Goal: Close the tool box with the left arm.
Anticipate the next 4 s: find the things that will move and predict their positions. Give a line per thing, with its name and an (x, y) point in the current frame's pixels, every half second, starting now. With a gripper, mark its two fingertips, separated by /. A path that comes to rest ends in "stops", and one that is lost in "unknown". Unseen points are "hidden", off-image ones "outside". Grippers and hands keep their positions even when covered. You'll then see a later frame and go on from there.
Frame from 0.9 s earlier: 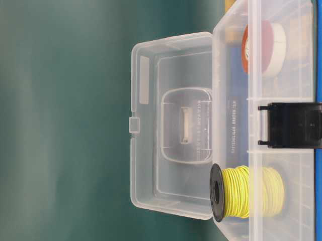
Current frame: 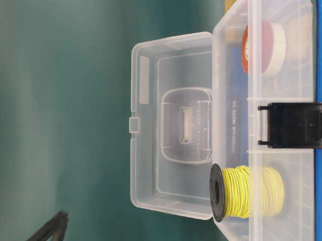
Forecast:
translucent plastic tool box lid: (172, 126) (172, 126) (172, 126) (166, 126) (160, 126) (164, 124) (171, 122) (190, 122) (209, 122)
black robot gripper: (62, 212)/(67, 215) (102, 173)/(106, 176) (148, 164)/(152, 167) (132, 161)/(136, 164) (116, 158)/(121, 162) (125, 178)/(132, 191) (132, 195)/(142, 215) outside outside

